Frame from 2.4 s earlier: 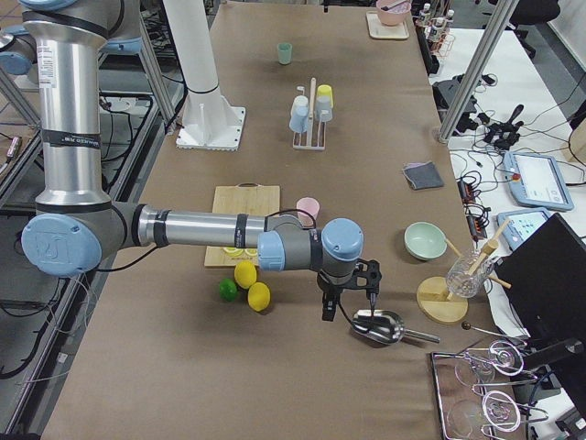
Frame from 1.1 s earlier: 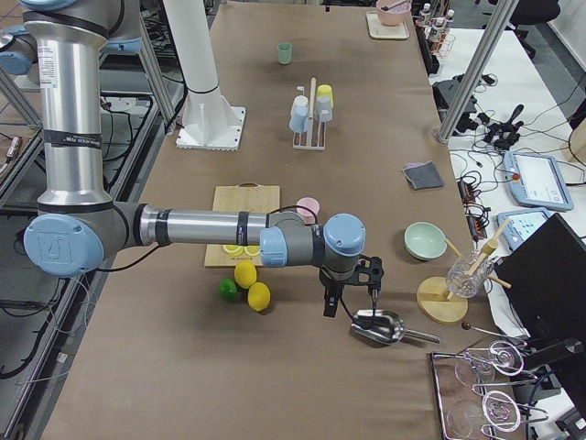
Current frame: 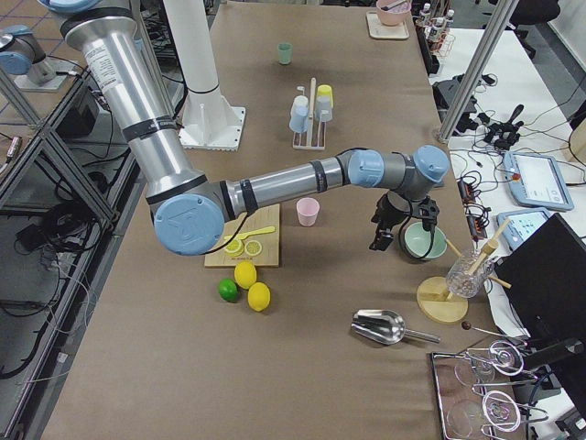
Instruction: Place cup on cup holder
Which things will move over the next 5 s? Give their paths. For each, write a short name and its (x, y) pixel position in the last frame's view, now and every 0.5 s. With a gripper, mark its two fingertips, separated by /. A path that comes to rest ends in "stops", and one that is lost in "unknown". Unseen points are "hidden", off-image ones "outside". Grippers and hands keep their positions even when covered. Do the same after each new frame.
robot's left gripper: (346, 2)/(347, 10) (357, 2)/(358, 10) (371, 14)/(372, 23) (371, 16)/(373, 25) (364, 20)/(366, 30) (352, 32)/(353, 43) (338, 45)/(338, 57) (326, 49)/(325, 61) (317, 44)/(315, 56) (310, 41)/(308, 53) (307, 43)/(305, 55)
robot's right gripper: (373, 223)/(372, 248) (363, 217)/(363, 240) (352, 216)/(351, 237) (345, 209)/(344, 230) (337, 206)/(337, 227) (329, 204)/(329, 224) (322, 206)/(322, 226) (317, 206)/(317, 226) (313, 206)/(313, 226) (310, 207)/(310, 227) (307, 208)/(307, 227)

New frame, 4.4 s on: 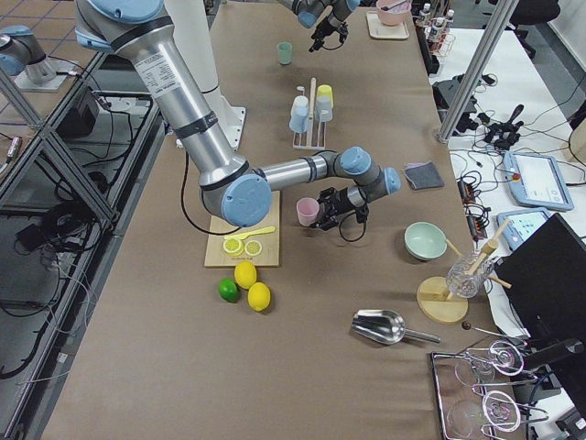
pink cup: (308, 211) (308, 211) (308, 211) (312, 209) (320, 206) (329, 203) (337, 195) (338, 197) (335, 211) (335, 220) hidden
robot's left gripper: (312, 42)/(310, 53) (308, 42)/(305, 54) (306, 45)/(304, 56) (304, 47)/(302, 58) (300, 49)/(298, 60) (297, 50)/(294, 61) (294, 52)/(291, 63) (290, 54)/(287, 65) (288, 54)/(284, 65) (285, 55)/(282, 66) (283, 56)/(279, 66)
robot's right gripper: (311, 207)/(311, 227) (308, 208)/(307, 227) (306, 209)/(305, 227) (305, 210)/(304, 226) (308, 209)/(307, 224) (325, 205)/(325, 222) (341, 192)/(342, 210) (339, 193)/(342, 211) (335, 206)/(341, 225) (338, 215)/(346, 233) (338, 209)/(348, 226)

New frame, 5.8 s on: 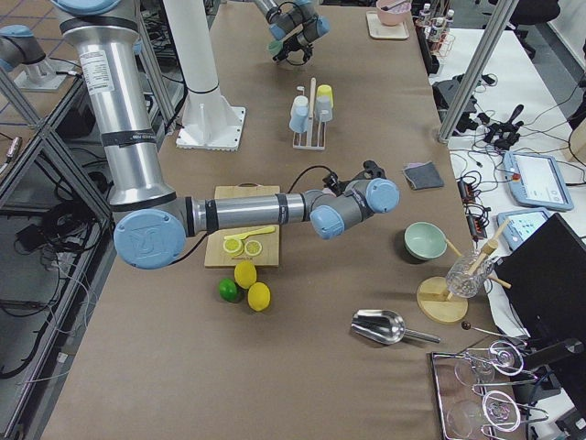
pink cup: hidden hidden hidden (341, 147) (342, 131) (343, 117) (341, 109) (338, 100) (337, 94) stops
green cup: (277, 49) (287, 47) (298, 45) (311, 42) (332, 34) (352, 27) (365, 20) (378, 13) (382, 12) (372, 19) (362, 26)
robot's left gripper: (277, 54)/(274, 62) (277, 54)/(274, 61) (287, 53)/(285, 61) (311, 49)/(310, 57) (335, 39)/(336, 46) (355, 35)/(356, 42) (372, 32)/(375, 38) (387, 23)/(389, 28) (394, 10)/(395, 12) (388, 21)/(387, 22) (375, 32)/(373, 33)
robot's right gripper: (326, 186)/(339, 201) (319, 178)/(333, 191) (320, 161)/(335, 170) (333, 136)/(348, 141) (337, 123)/(351, 123) (332, 113)/(346, 109) (330, 102)/(343, 97) (328, 95)/(341, 89) stops

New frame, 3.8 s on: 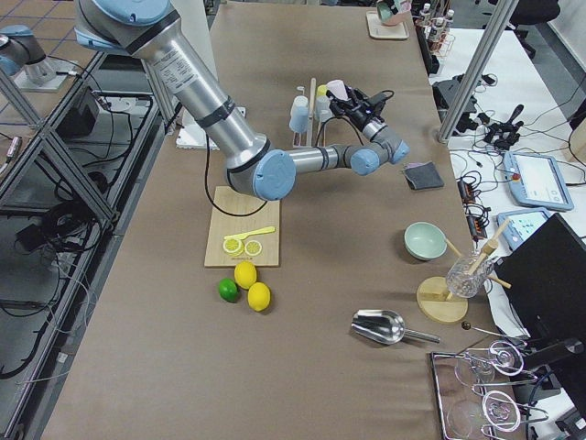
pink cup: (337, 94) (338, 94) (338, 94) (338, 94) (331, 95) (327, 98) (324, 101) (324, 108) (323, 115) (323, 120) (323, 120)
green cup: (386, 9) (376, 16) (366, 23) (355, 31) (341, 38) (325, 45) (314, 52) (310, 60) (306, 67) (303, 73) (304, 74)
robot's left gripper: (394, 14)/(396, 17) (392, 13)/(391, 14) (379, 32)/(378, 33) (368, 32)/(365, 34) (352, 39)/(349, 41) (338, 45)/(334, 46) (322, 53)/(318, 55) (315, 62)/(310, 66) (314, 68)/(310, 72) (315, 72)/(310, 77) (315, 75)/(311, 80)
robot's right gripper: (327, 92)/(339, 85) (331, 89)/(343, 83) (330, 91)/(342, 85) (328, 90)/(340, 84) (321, 92)/(333, 86) (315, 97)/(327, 91) (314, 97)/(326, 91) (315, 99)/(331, 91) (321, 103)/(337, 96) (324, 110)/(342, 106) (323, 118)/(341, 119)

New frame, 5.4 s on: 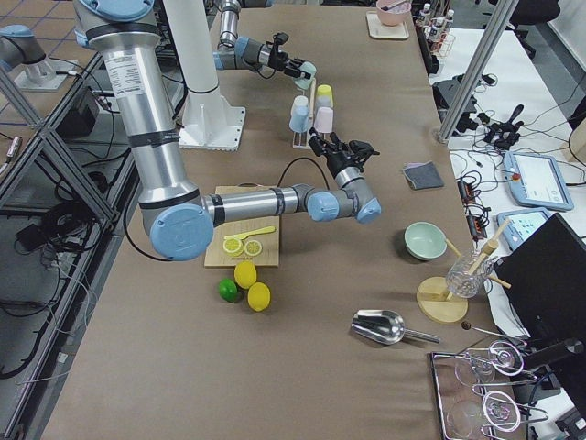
green cup: (305, 75) (303, 82) (302, 88) (300, 93) stops
robot's left gripper: (316, 74)/(312, 79) (317, 71)/(312, 78) (318, 68)/(313, 76) (335, 49)/(332, 56) (353, 39)/(351, 46) (370, 40)/(369, 50) (374, 41)/(374, 51) (373, 34)/(374, 43) (369, 25)/(369, 34) (360, 17)/(359, 26) (350, 7)/(347, 16)
robot's right gripper: (311, 129)/(330, 133) (295, 134)/(313, 146) (300, 153)/(315, 172) (296, 180)/(303, 205) (293, 192)/(295, 219) (296, 200)/(289, 227) (295, 209)/(287, 237) (295, 224)/(292, 252) (304, 240)/(302, 268) (320, 254)/(318, 281) (322, 258)/(318, 285)

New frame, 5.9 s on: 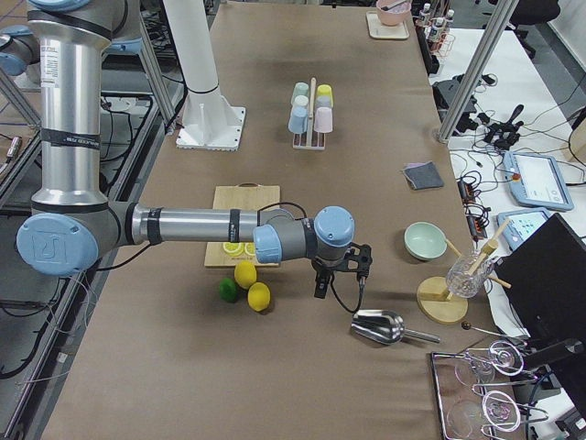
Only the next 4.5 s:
robot's right gripper: (325, 262)/(320, 291) (326, 273)/(324, 303) (322, 281)/(320, 311) (320, 283)/(319, 314) (324, 280)/(323, 311) (327, 278)/(327, 309) (330, 276)/(330, 307) stops

